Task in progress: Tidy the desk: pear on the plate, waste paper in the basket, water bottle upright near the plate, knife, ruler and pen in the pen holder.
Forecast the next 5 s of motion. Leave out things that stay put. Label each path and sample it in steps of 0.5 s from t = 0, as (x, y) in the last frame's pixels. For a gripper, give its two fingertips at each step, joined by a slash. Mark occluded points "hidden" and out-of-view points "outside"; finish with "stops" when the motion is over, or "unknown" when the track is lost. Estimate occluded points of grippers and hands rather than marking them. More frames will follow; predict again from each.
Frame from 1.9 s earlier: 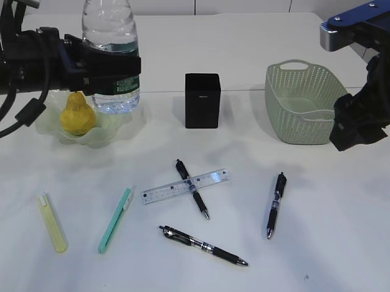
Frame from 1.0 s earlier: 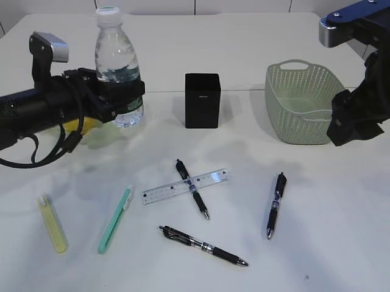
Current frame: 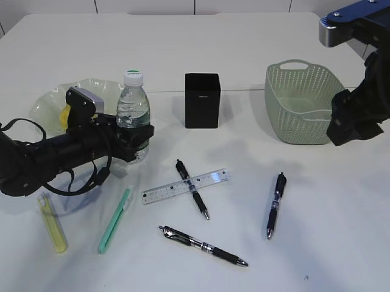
robot's left gripper: (143, 123)/(156, 131) (142, 120)/(155, 126) (141, 119)/(156, 127) (137, 100)/(157, 110) (134, 67)/(155, 79) (115, 26)/(140, 37) (41, 40)/(71, 38) outside/(26, 62) outside outside/(1, 158) outside/(27, 148)

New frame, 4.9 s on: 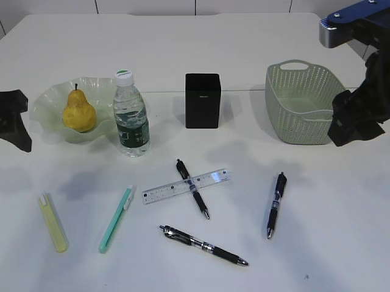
yellow utility knife: (52, 223) (52, 223) (52, 223) (52, 223) (52, 223) (52, 223) (52, 223) (52, 223) (52, 223) (48, 224) (40, 223)
robot's left gripper: outside/(24, 148) outside/(33, 196) (25, 224)/(65, 203) (32, 237)/(70, 217) (44, 243)/(80, 224) (48, 248)/(84, 230) (50, 249)/(85, 231) (40, 253)/(76, 234) (44, 253)/(68, 240) (49, 249)/(59, 245) (36, 246)/(45, 243)

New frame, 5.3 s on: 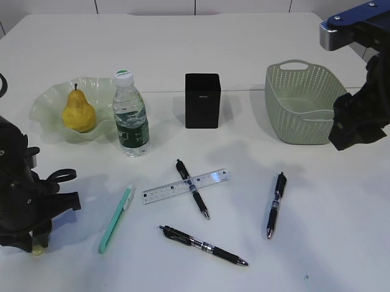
yellow utility knife: (38, 223) (38, 201) (37, 163) (61, 123) (116, 96) (150, 70) (177, 67) (184, 66) (182, 67) stops
robot's left gripper: (35, 246)/(44, 243) (36, 229)/(45, 226) (36, 189)/(45, 187) (41, 142)/(51, 142) (100, 130)/(109, 132) (141, 110)/(149, 112) (167, 111)/(175, 113) (175, 113)/(183, 115) stops
robot's right gripper: (338, 144)/(372, 123) (338, 144)/(372, 123) (338, 144)/(372, 123) (340, 146)/(374, 126) (326, 150)/(361, 133) (261, 129)/(296, 126) (191, 21)/(222, 42) (173, 9)/(200, 36) (171, 14)/(193, 36) (157, 24)/(172, 36) (168, 28)/(177, 34)

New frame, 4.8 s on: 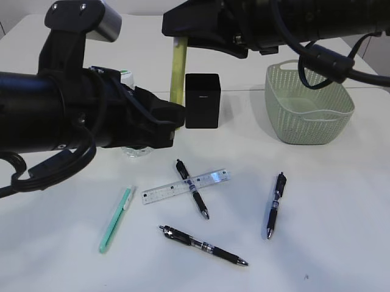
yellow utility knife: (179, 69) (182, 69) (174, 70) (174, 70) (182, 64) (186, 61) (191, 57) (195, 54) (215, 41) (211, 62) (210, 71)
robot's left gripper: (176, 112)/(184, 114) (176, 112)/(184, 115) (172, 112)/(186, 117) (164, 110)/(194, 119) (133, 91)/(165, 97) (70, 72)/(101, 68) outside/(4, 106) outside outside outside outside
robot's right gripper: (162, 25)/(174, 34) (173, 31)/(179, 35) (169, 31)/(174, 35) (169, 31)/(174, 34) (182, 22)/(187, 26) (187, 18)/(193, 22) (202, 12)/(208, 15) (199, 19)/(204, 21) (218, 13)/(222, 15) (212, 38)/(216, 39) (211, 42)/(215, 42)

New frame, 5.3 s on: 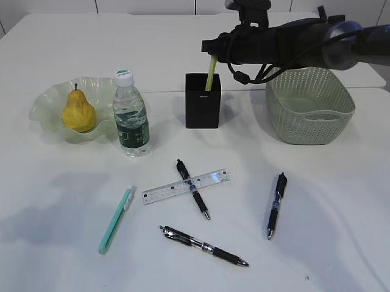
yellow utility knife: (211, 73) (211, 87) hidden hidden hidden hidden hidden hidden hidden hidden hidden
robot's left gripper: outside outside outside outside outside outside (22, 235)/(53, 246) (74, 234)/(102, 241) (94, 240)/(120, 244) (100, 242)/(126, 246) (101, 242)/(126, 247)
robot's right gripper: (211, 50)/(214, 50) (207, 49)/(218, 50) (205, 47)/(217, 48) (202, 48)/(215, 48) (234, 38)/(249, 37) (274, 85)/(290, 79) (276, 154)/(293, 145) (278, 154)/(295, 145) (284, 152)/(301, 143) (285, 152)/(302, 142) (291, 150)/(307, 140)

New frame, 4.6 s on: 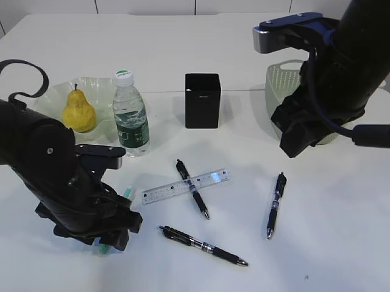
teal utility knife: (116, 220) (116, 220) (117, 220) (119, 220) (115, 202) (109, 174) (102, 146) (107, 123) (119, 103) (126, 97) (128, 93)
robot's left gripper: (100, 242)/(126, 246) (101, 244)/(125, 248) (105, 247)/(120, 250) (109, 247)/(113, 248) (108, 249)/(111, 250) (109, 228)/(112, 229) (91, 206)/(94, 207) (96, 162)/(99, 162) (121, 148)/(124, 148) (133, 141)/(135, 140) (134, 135)/(136, 135)
robot's right gripper: (286, 152)/(302, 142) (291, 150)/(308, 140) (291, 149)/(307, 138) (291, 149)/(307, 138) (291, 149)/(307, 138) (291, 149)/(307, 138) (282, 148)/(298, 139) (204, 104)/(222, 104) (152, 58)/(171, 65) (128, 60)/(150, 69) (126, 45)/(150, 55)

